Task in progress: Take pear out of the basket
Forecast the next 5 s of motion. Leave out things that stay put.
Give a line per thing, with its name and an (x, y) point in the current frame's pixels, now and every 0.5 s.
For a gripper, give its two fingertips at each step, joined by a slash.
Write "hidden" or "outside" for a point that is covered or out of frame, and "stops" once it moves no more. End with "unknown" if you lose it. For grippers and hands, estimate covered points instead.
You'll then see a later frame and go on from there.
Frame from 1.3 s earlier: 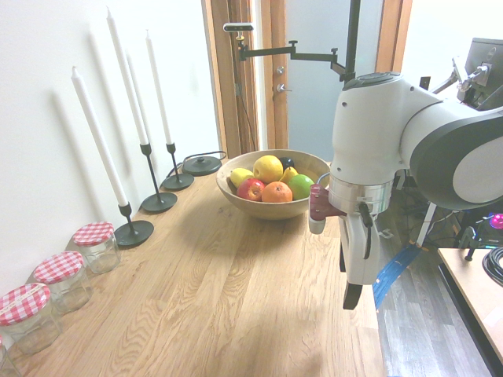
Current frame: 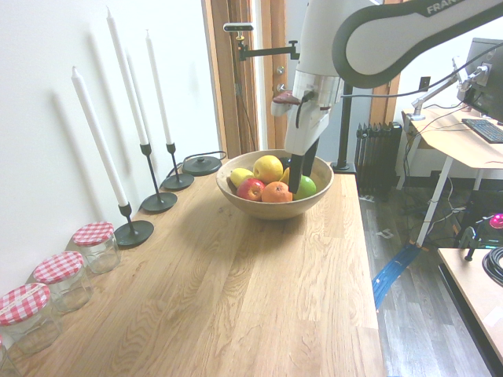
round yellow fruit: (268, 170) (268, 170) (268, 170) (268, 170) (268, 170) (268, 170) (263, 160) (241, 151) (231, 193) (239, 244) (247, 271)
gripper: (304, 174)/(293, 189) (305, 156)/(294, 168) (297, 147)/(287, 158) (278, 150)/(267, 161) (269, 161)/(258, 172) (270, 163)/(259, 173) (269, 163)/(260, 171) (243, 126)/(234, 136) (223, 183)/(215, 204) (237, 239)/(230, 264) (245, 256)/(238, 282)

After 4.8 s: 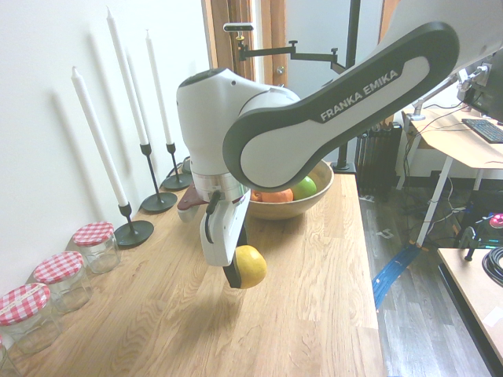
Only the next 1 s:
round yellow fruit: (244, 267) (250, 276) (250, 272)
gripper: (242, 252)/(235, 277) (247, 262)/(240, 287) (248, 257)/(240, 282)

